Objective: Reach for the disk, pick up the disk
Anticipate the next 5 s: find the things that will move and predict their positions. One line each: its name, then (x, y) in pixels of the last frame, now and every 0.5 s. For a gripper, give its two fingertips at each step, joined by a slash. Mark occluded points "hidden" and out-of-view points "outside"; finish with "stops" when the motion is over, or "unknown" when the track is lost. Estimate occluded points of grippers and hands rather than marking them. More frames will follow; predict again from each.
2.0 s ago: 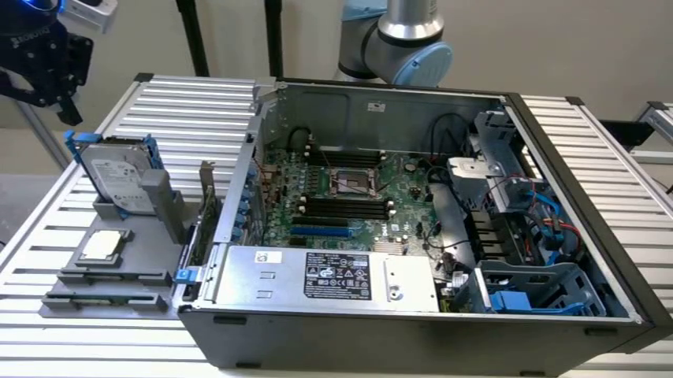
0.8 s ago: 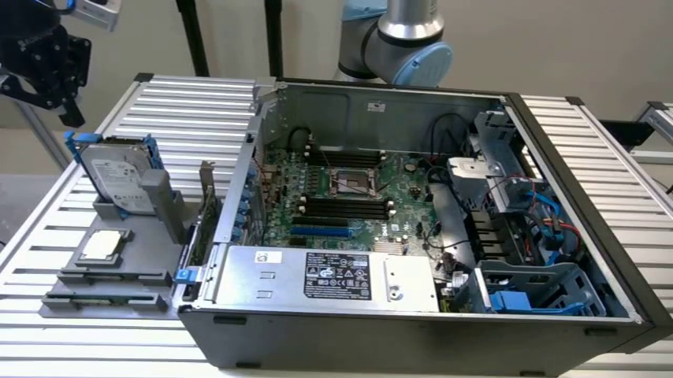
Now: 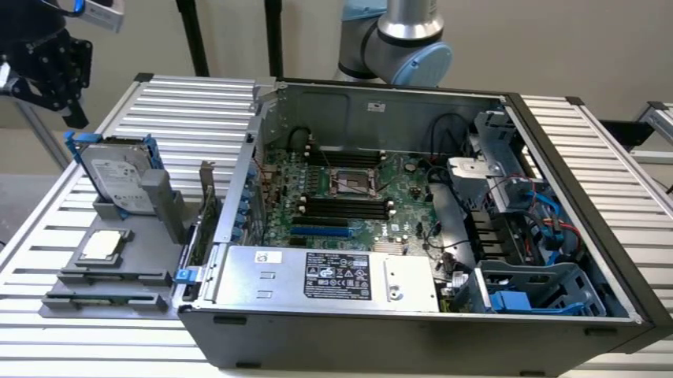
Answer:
gripper: (80, 125)/(80, 125) (81, 124)/(80, 124) (81, 123)/(81, 123) (82, 122)/(81, 124) (87, 118)/(77, 130) (92, 117)/(75, 137) (95, 122)/(78, 142) (97, 128)/(81, 148) (99, 134)/(83, 154) (102, 139)/(87, 159) (104, 143)/(90, 163)

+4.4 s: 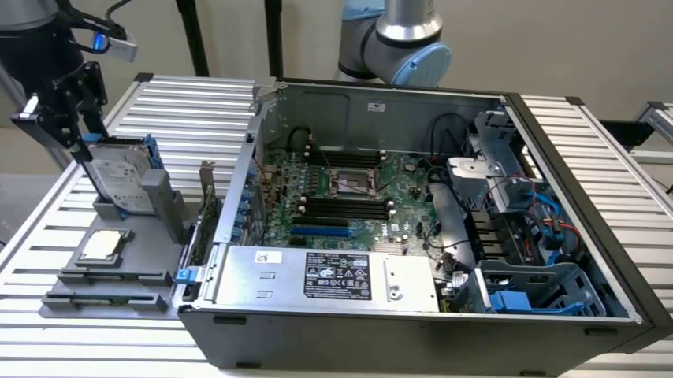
gripper: (101, 138)/(86, 158) (104, 142)/(90, 163) (106, 145)/(92, 165) (106, 146)/(92, 166) (106, 146)/(92, 167) (106, 146)/(92, 167) (105, 146)/(92, 167) (104, 150)/(95, 164) stops

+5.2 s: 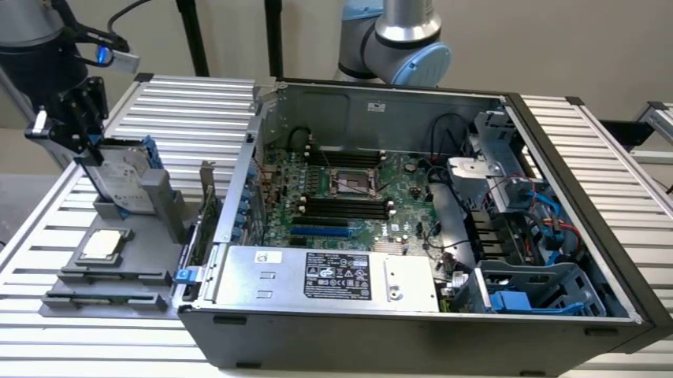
hard disk in blue caddy: (124, 176) (124, 177) (124, 177) (124, 176) (121, 170) (118, 164) (113, 153) (110, 140) (108, 126) (112, 113) (116, 100)
gripper: (103, 152)/(96, 163) (102, 153)/(95, 164) (102, 153)/(95, 164) (102, 153)/(95, 164) (100, 148)/(93, 159) (94, 137)/(86, 147) (87, 123)/(79, 134) (82, 109)/(73, 120) (80, 94)/(71, 105) (82, 79)/(73, 89) (85, 62)/(76, 72)

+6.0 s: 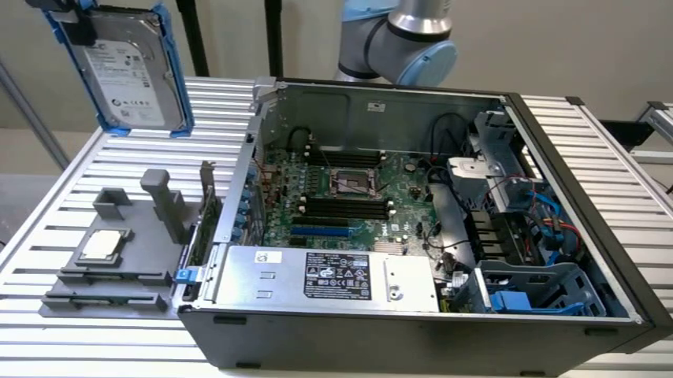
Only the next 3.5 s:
hard disk in blue caddy: (124, 73) (136, 62) (151, 54) (169, 53) (189, 54) (209, 56) (228, 58) (248, 60)
gripper: (96, 33)/(86, 42) (103, 16)/(93, 25) (115, 4)/(106, 13) (136, 5)/(128, 14) (160, 6)/(152, 16) (182, 8)/(176, 17) (201, 10)/(195, 20) (219, 12)/(214, 22)

